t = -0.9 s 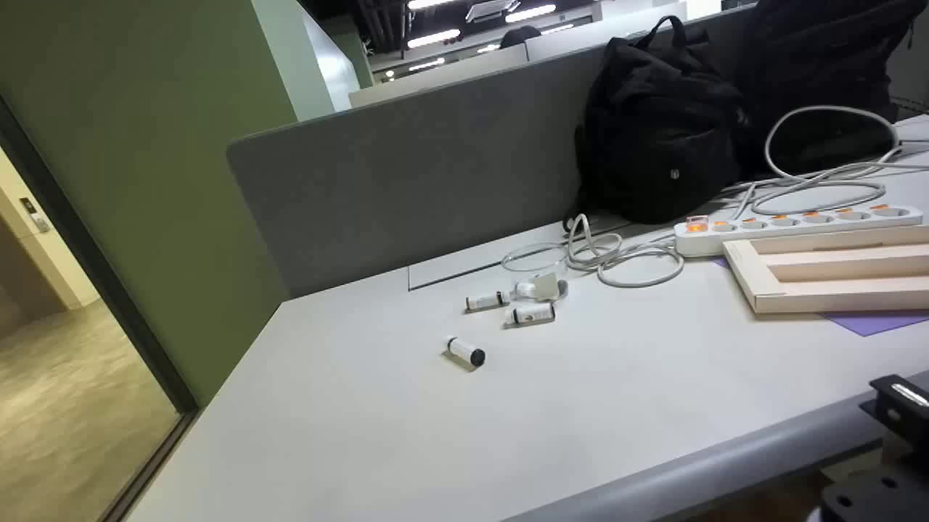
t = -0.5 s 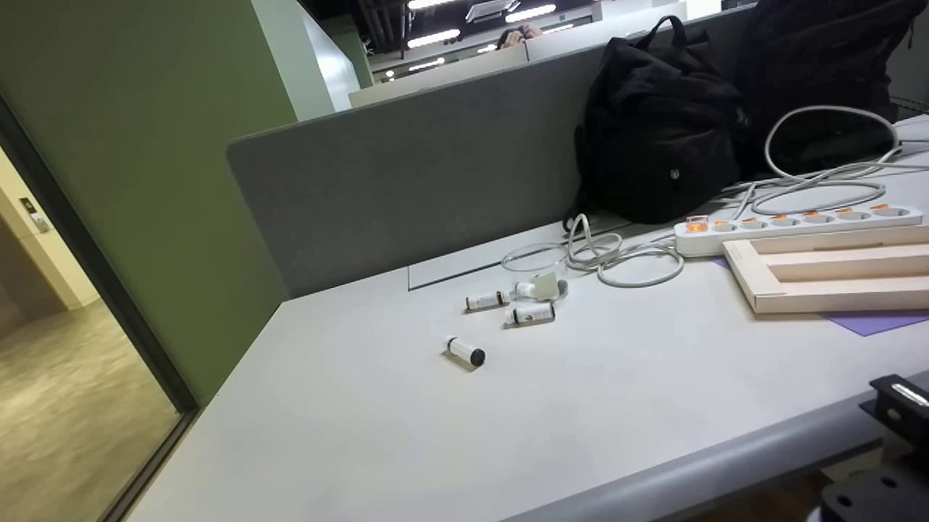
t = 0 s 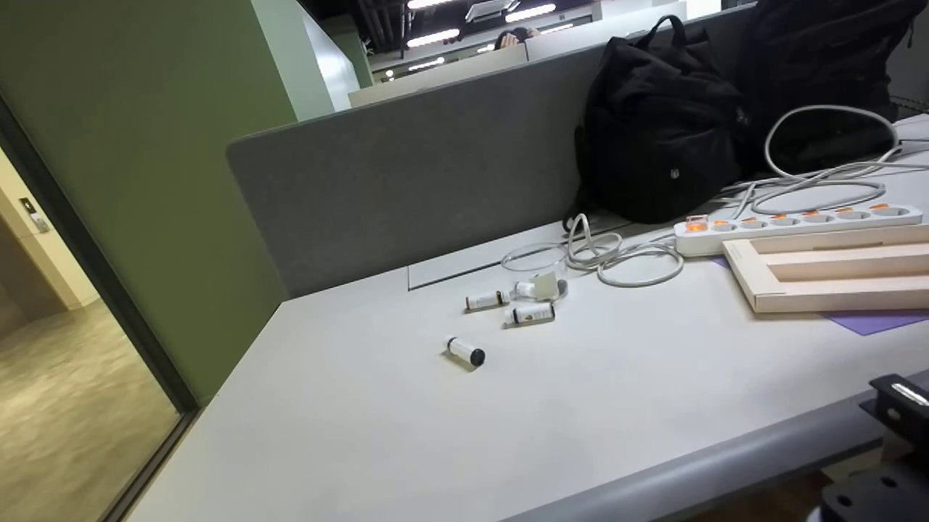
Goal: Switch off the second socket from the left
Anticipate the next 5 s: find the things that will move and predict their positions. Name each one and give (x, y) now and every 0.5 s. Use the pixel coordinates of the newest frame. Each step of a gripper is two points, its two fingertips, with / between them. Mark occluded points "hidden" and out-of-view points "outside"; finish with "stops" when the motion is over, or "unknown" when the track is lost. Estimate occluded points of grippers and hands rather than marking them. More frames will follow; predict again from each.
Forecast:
black robot gripper: outside outside (745, 91)/(823, 85) (745, 89)/(823, 82) (755, 105)/(814, 98) (777, 139)/(791, 137) (753, 186)/(760, 186) (747, 208)/(753, 207) (737, 220)/(743, 219) (723, 223)/(729, 221) (713, 222)/(719, 221)

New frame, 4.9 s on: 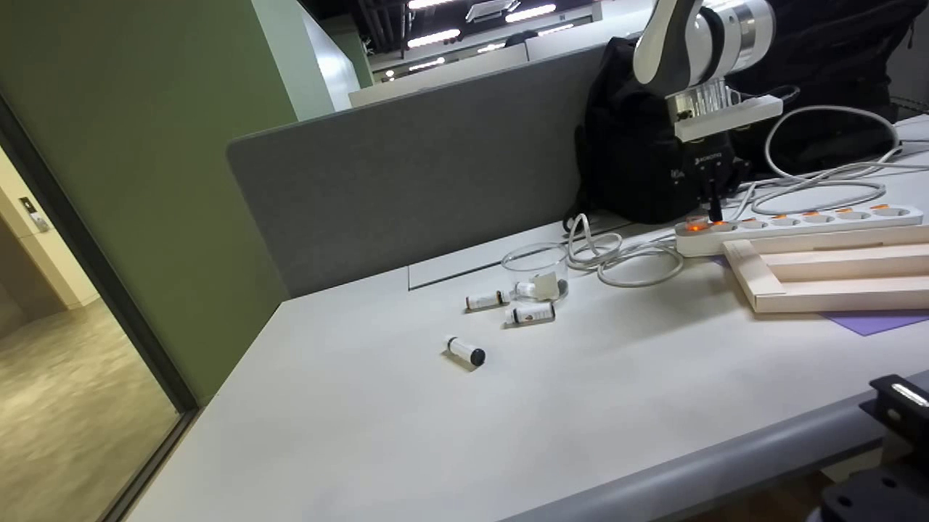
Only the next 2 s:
black robot gripper: (714, 222)/(720, 220) (711, 222)/(717, 222) (711, 223)/(717, 222) (712, 224)/(718, 223) (707, 196)/(713, 194)

